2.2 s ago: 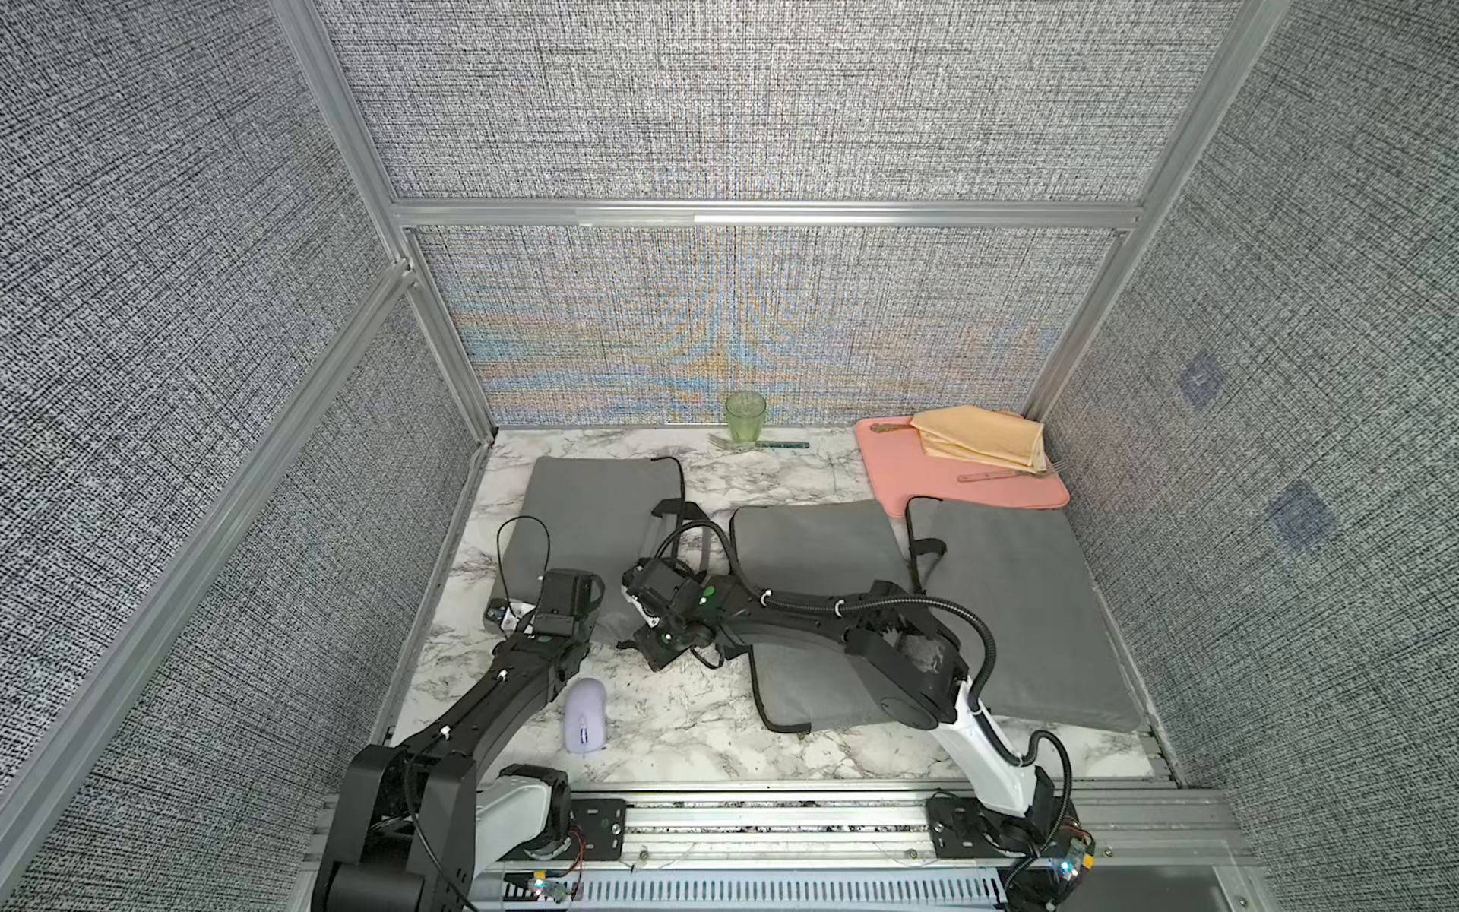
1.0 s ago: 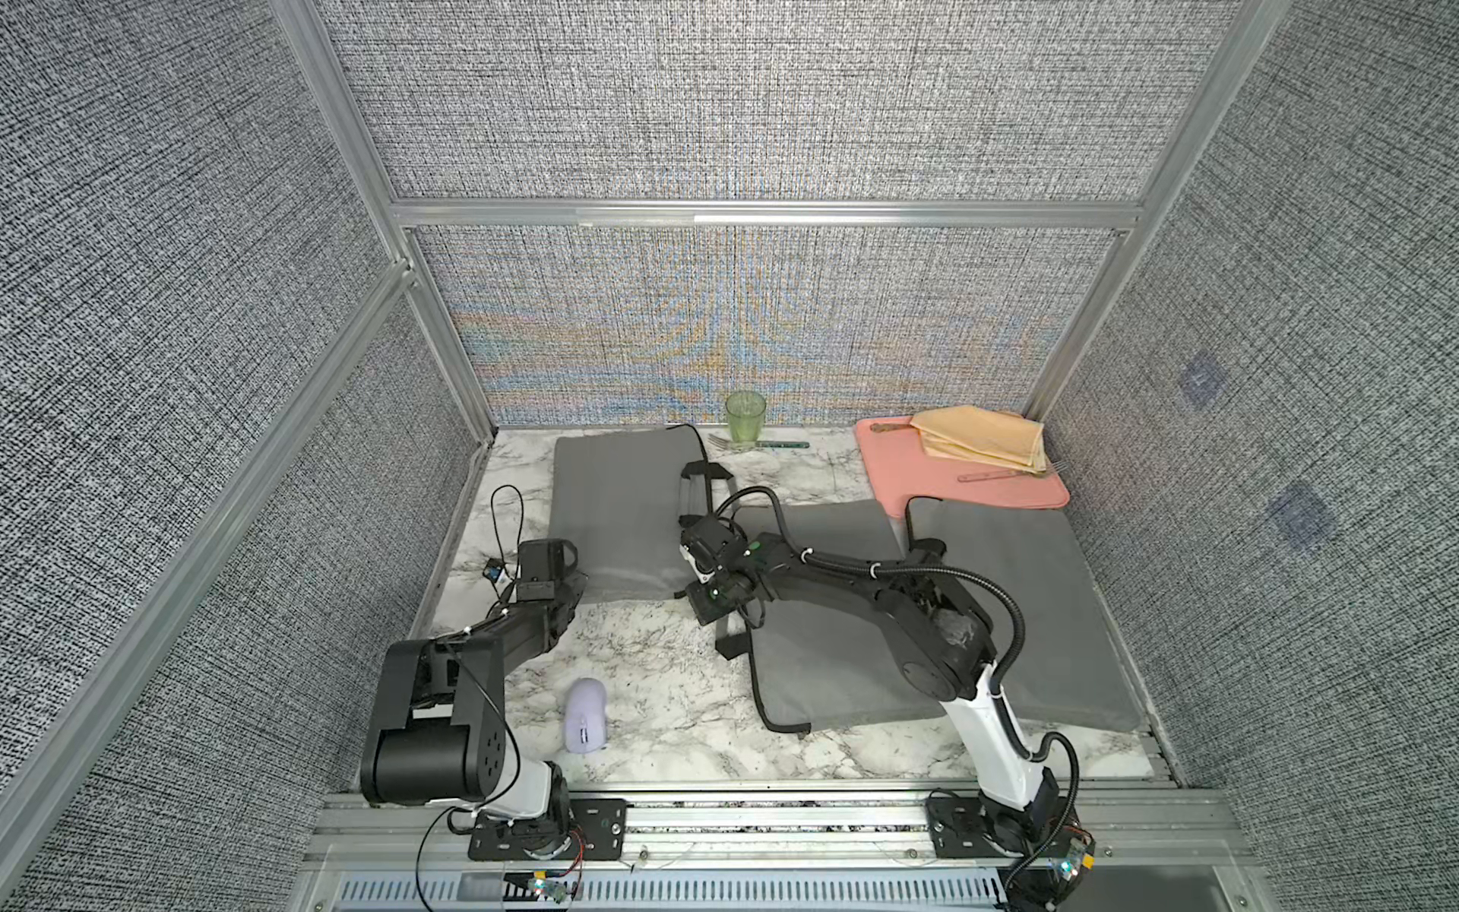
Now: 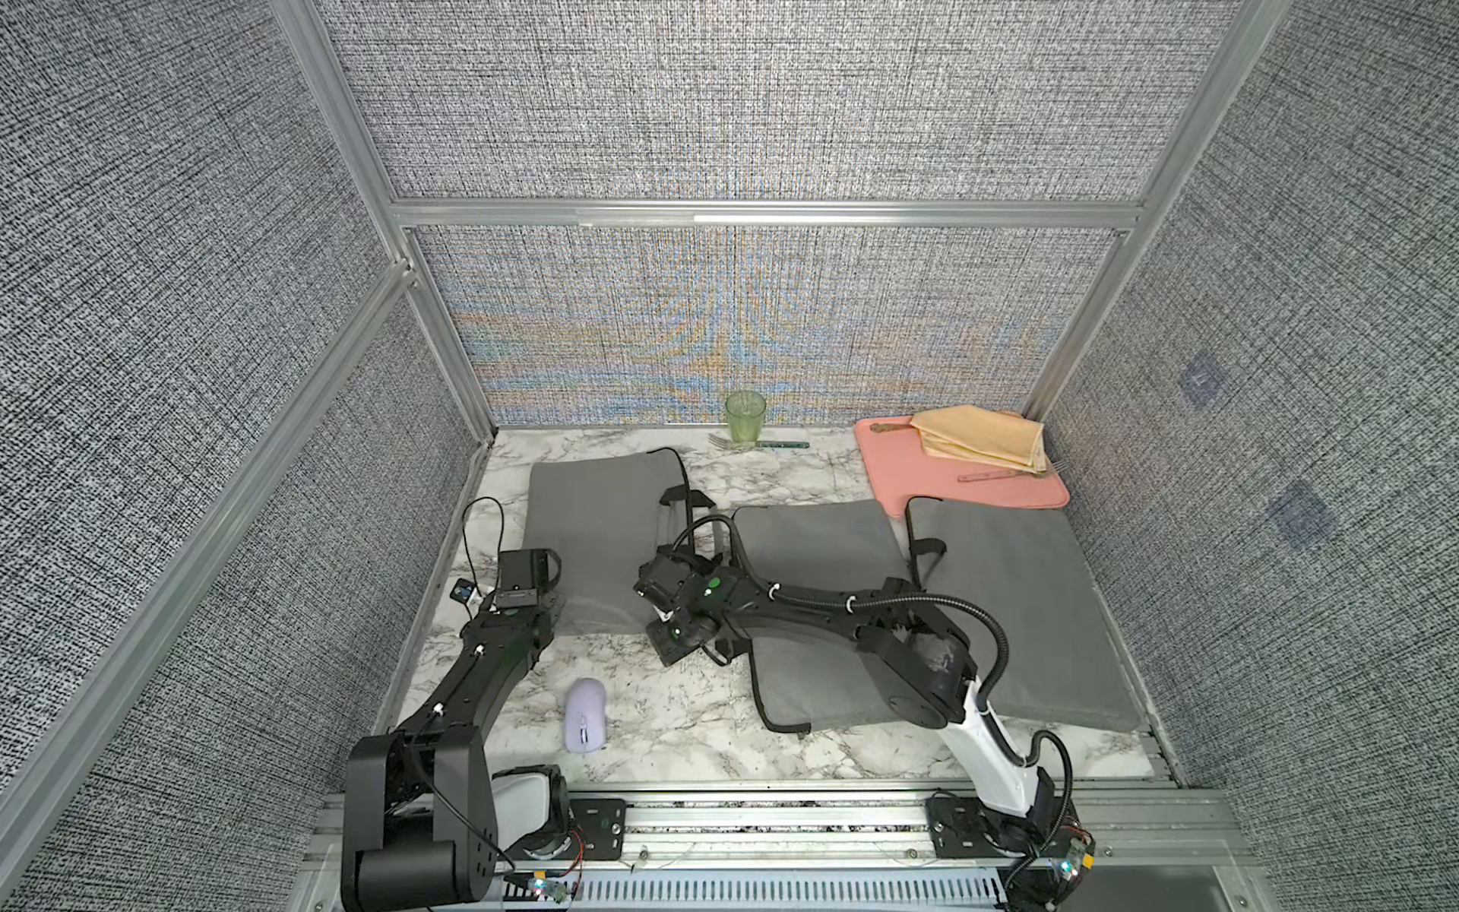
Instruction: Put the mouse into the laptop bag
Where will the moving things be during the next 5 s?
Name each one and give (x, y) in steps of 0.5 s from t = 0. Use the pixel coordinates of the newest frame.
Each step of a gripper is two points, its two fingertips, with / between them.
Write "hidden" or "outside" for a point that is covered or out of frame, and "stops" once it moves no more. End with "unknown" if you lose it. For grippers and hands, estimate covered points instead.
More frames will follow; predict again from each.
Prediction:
lavender computer mouse: (586, 714) (586, 714) (586, 714) hidden hidden hidden (789, 581) (796, 579) (803, 577) (798, 575) (773, 570)
left gripper: (536, 600)/(549, 609) (536, 597)/(549, 606) (533, 576)/(545, 591) (545, 562)/(557, 581) (570, 555)/(584, 575) (595, 549)/(610, 569) (665, 516)/(677, 536) (687, 522)/(703, 531) (686, 537)/(702, 538) (687, 530)/(698, 531) (684, 499)/(693, 502)
right gripper: (650, 629)/(654, 636) (629, 636)/(636, 645) (595, 673)/(614, 687) (596, 687)/(622, 704) (629, 681)/(655, 698) (661, 674)/(689, 692) (740, 608)/(766, 626) (777, 575)/(807, 588) (784, 575)/(818, 584) (780, 572)/(813, 583) (755, 565)/(784, 581)

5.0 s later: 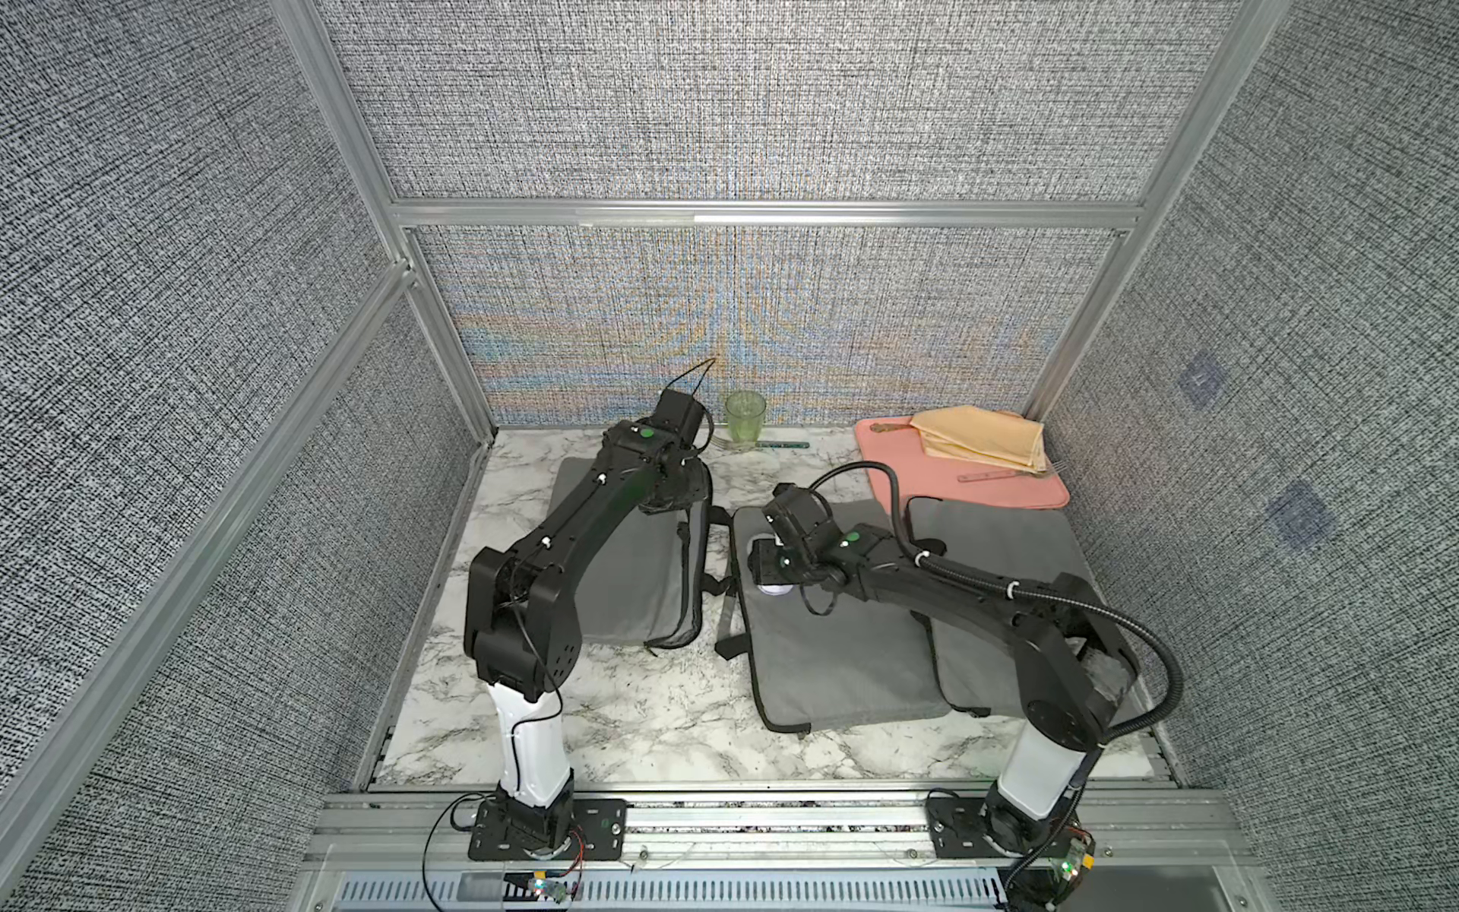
lavender computer mouse: (773, 570) (728, 541) (695, 520) (695, 519) (694, 513) hidden hidden hidden hidden hidden hidden
left gripper: (684, 499)/(693, 502) (679, 503)/(688, 506) (674, 507)/(683, 509) (671, 510)/(681, 512) (669, 511)/(678, 513) (677, 498)/(684, 512) (635, 541)/(646, 564) (603, 607)/(613, 627) (603, 628)/(610, 645) (602, 624)/(608, 640) (602, 614)/(607, 632)
right gripper: (755, 565)/(784, 581) (718, 533)/(740, 549) (690, 508)/(707, 524) (702, 514)/(716, 534) (705, 517)/(712, 539) (710, 517)/(716, 539) (734, 544)/(737, 568) (680, 627)/(685, 645) (630, 679)/(637, 692) (626, 678)/(633, 689) (633, 667)/(638, 679)

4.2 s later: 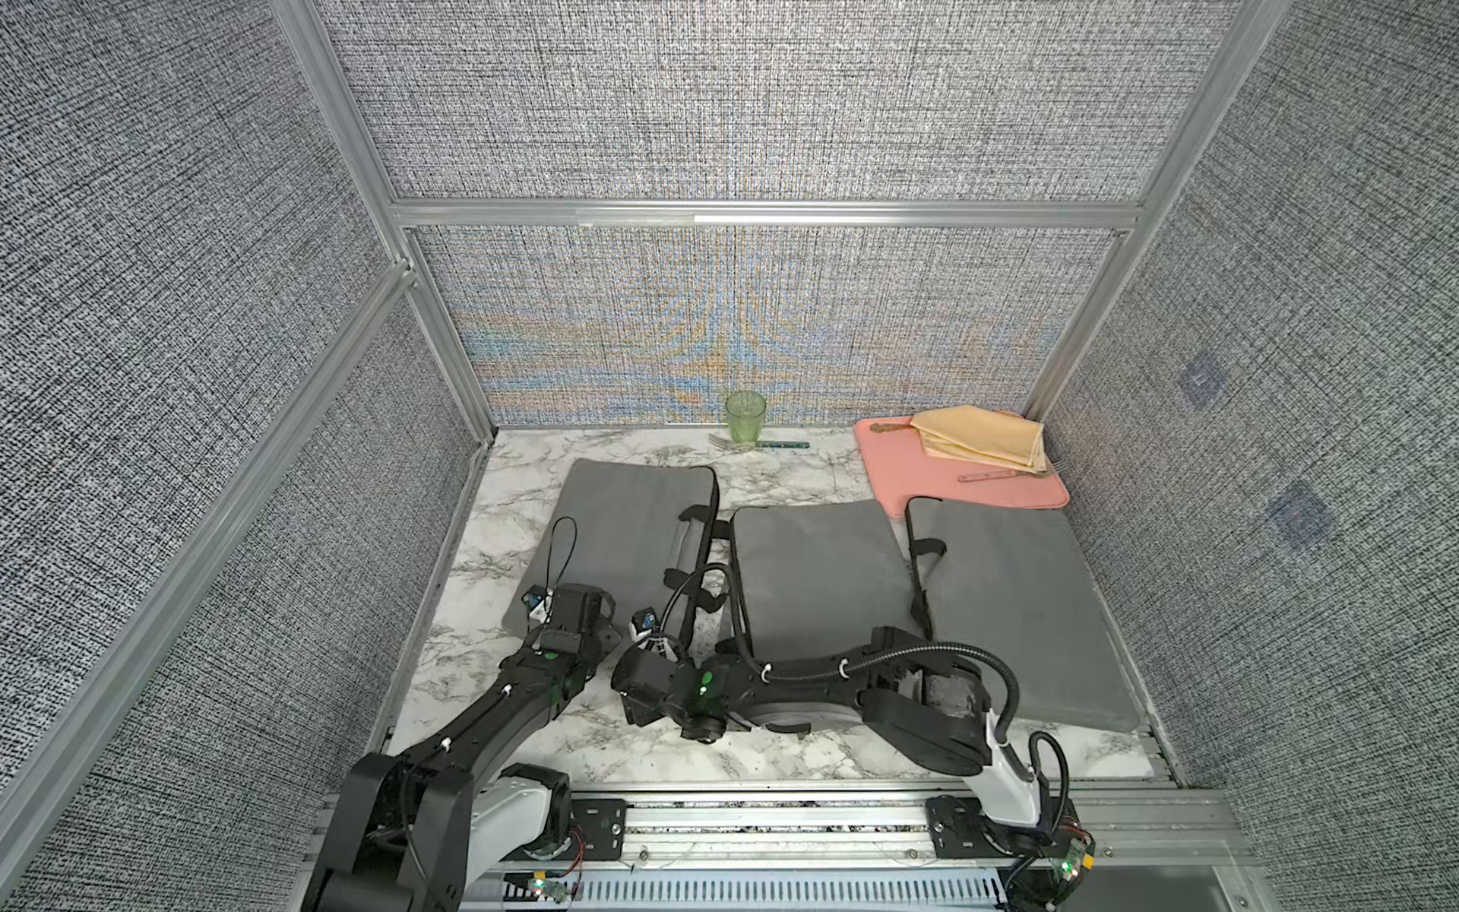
left gripper: (602, 629)/(609, 645) (602, 620)/(608, 637) (602, 610)/(607, 628) (592, 593)/(600, 612) (577, 578)/(589, 600) (573, 607)/(574, 634) (583, 644)/(582, 666) (566, 637)/(567, 646) (533, 619)/(532, 628) (539, 586)/(529, 609) (553, 607)/(541, 643)
right gripper: (622, 684)/(629, 695) (629, 674)/(635, 685) (636, 663)/(641, 674) (617, 664)/(622, 675) (589, 669)/(596, 681) (595, 666)/(602, 677) (599, 664)/(605, 675) (625, 650)/(629, 662) (671, 617)/(675, 631) (660, 622)/(665, 635) (637, 631)/(643, 644)

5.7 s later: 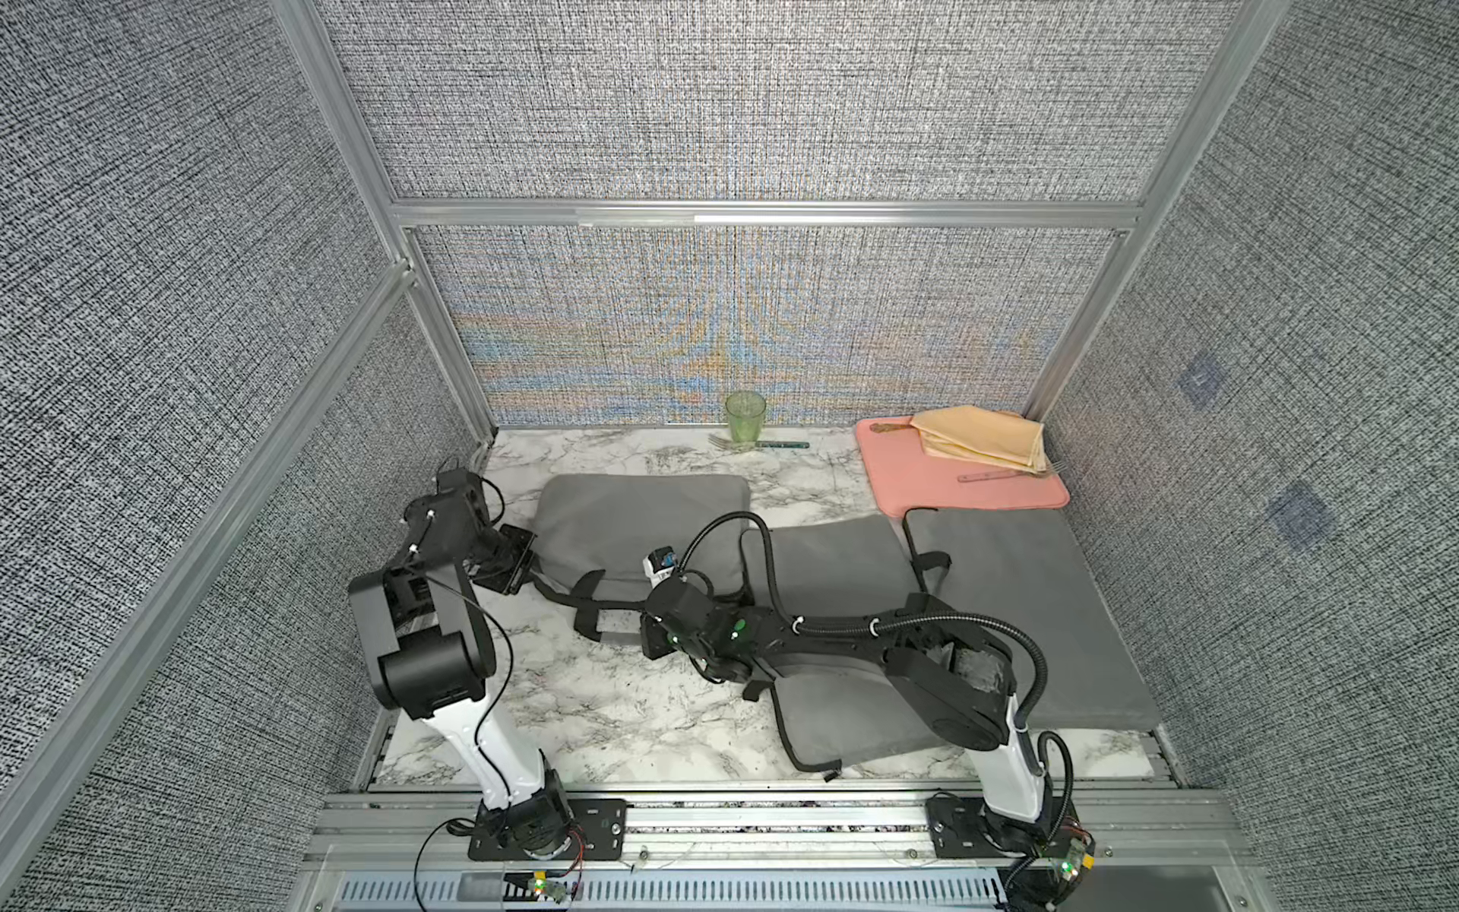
left gripper: (531, 549)/(527, 575) (538, 545)/(520, 584) (554, 560)/(542, 589) (569, 576)/(563, 594) (577, 540)/(562, 571) (593, 586)/(579, 622) (614, 615)/(602, 644) (620, 600)/(606, 625) (618, 586)/(604, 609) (600, 534)/(584, 563) (590, 561)/(570, 595)
right gripper: (643, 629)/(647, 643) (618, 625)/(622, 638) (631, 637)/(637, 651) (645, 650)/(651, 663) (640, 660)/(647, 673) (627, 661)/(634, 675) (635, 667)/(642, 681) (659, 652)/(668, 670) (672, 625)/(682, 643) (595, 684)/(606, 702) (670, 581)/(677, 604)

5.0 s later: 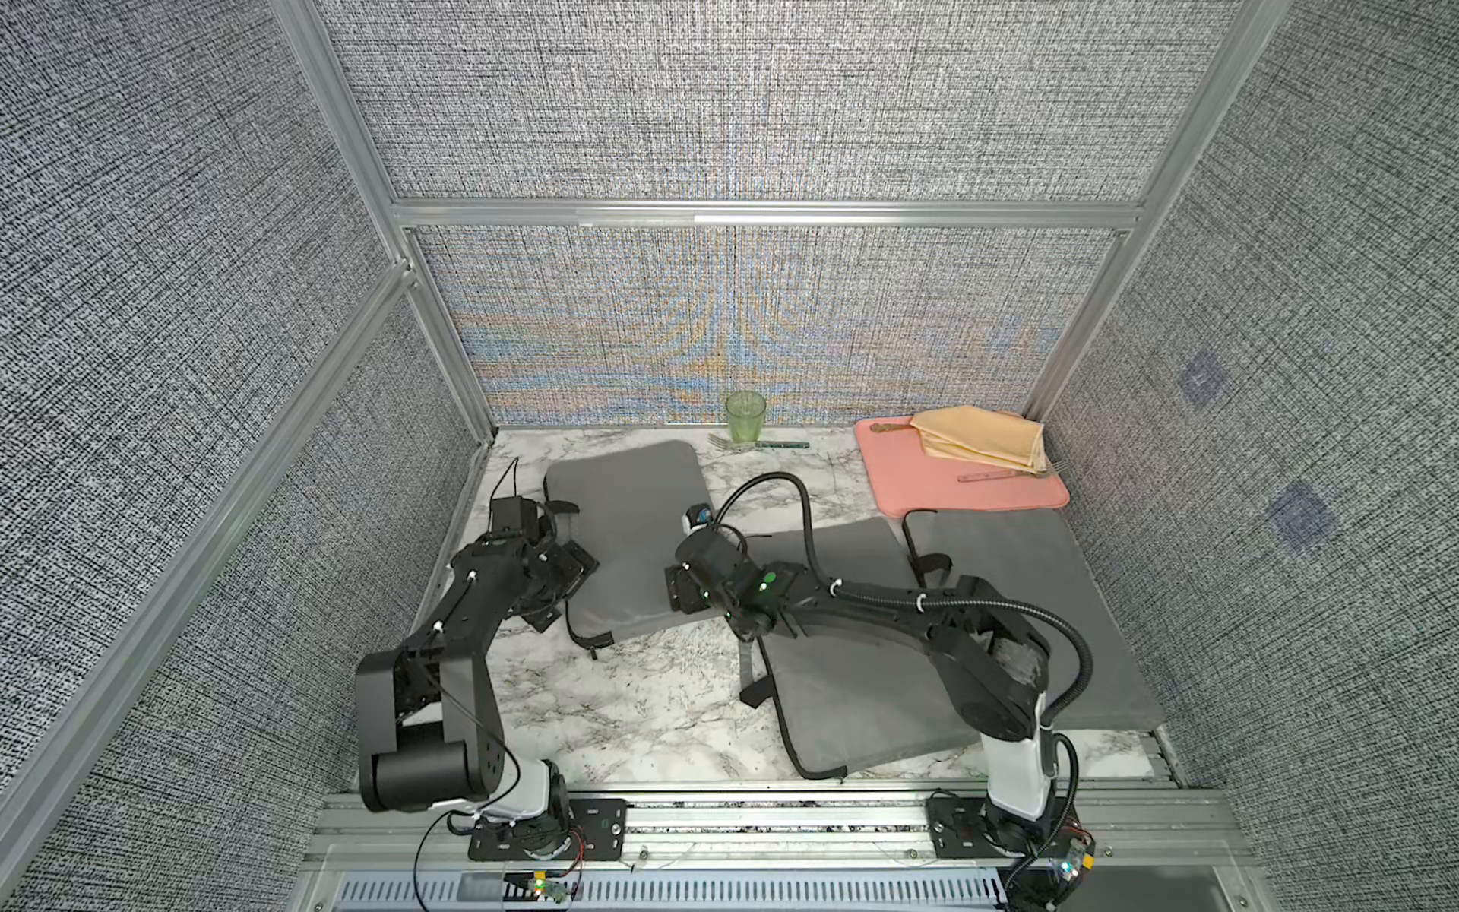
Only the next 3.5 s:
left gripper: (590, 561)/(570, 595) (604, 581)/(584, 613) (600, 548)/(580, 579) (587, 527)/(573, 554) (550, 588)/(565, 600) (546, 587)/(573, 593) (559, 582)/(595, 586) (565, 577)/(604, 579)
right gripper: (670, 581)/(677, 604) (670, 533)/(677, 556) (681, 520)/(688, 545) (724, 521)/(732, 546) (888, 562)/(905, 574) (923, 591)/(945, 598) (915, 567)/(943, 574) (912, 565)/(941, 572)

